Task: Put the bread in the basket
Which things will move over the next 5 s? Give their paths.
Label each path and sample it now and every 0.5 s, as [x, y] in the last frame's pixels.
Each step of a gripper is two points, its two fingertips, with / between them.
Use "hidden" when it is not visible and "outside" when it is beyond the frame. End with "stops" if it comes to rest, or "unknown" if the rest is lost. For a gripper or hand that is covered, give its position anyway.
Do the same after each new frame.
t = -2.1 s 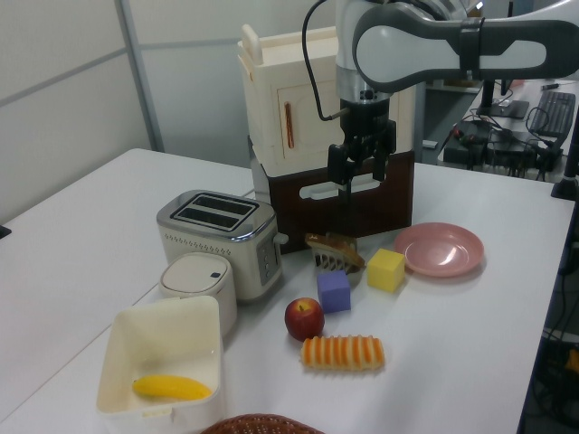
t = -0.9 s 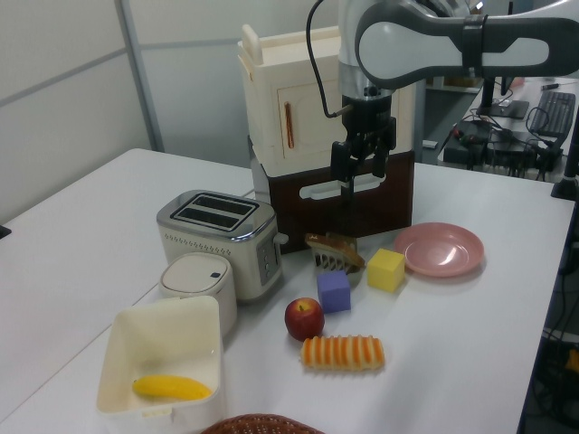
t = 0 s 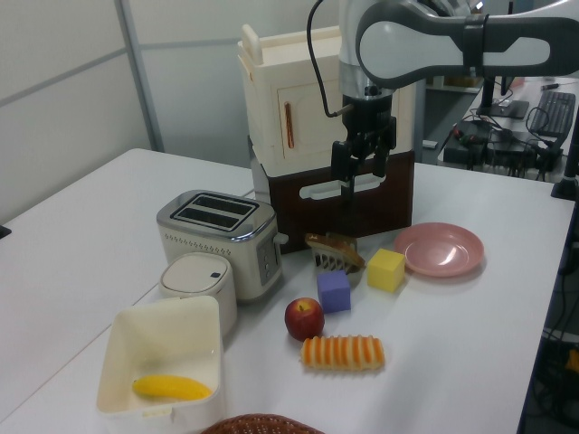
gripper: [378, 176]/[348, 196] [378, 176]/[349, 196] [375, 192]/[347, 214] [363, 241]/[342, 271] [366, 270]/[356, 306] [365, 281]/[360, 316] [366, 304]/[363, 341] [362, 314]/[362, 350] [342, 308]/[336, 345] [350, 318]/[345, 355] [350, 318]/[345, 355]

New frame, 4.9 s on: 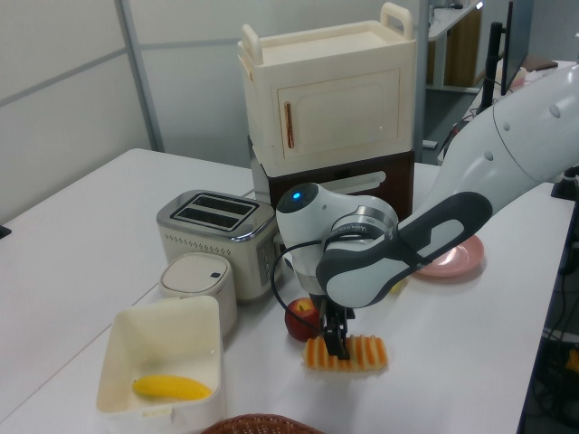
orange-striped bread roll: [346, 353] [346, 353] [346, 353] [346, 353] [346, 353] [345, 352] [343, 345] [338, 324] [326, 318] [319, 367] [315, 414]
gripper: [350, 319]/[345, 356] [349, 317]/[344, 354] [349, 318]/[344, 355] [348, 323]/[343, 361] [353, 334]/[348, 369] [350, 347]/[348, 359] [349, 343]/[348, 348] [344, 321]/[344, 327] [331, 310]/[330, 317] [323, 364]/[323, 372] outside

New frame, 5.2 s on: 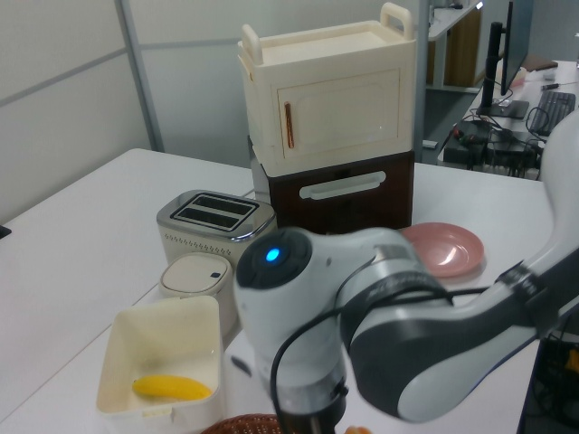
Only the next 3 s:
gripper: outside outside outside outside [305, 317]/[297, 368] [361, 200]/[336, 232] [383, 175]/[353, 201]

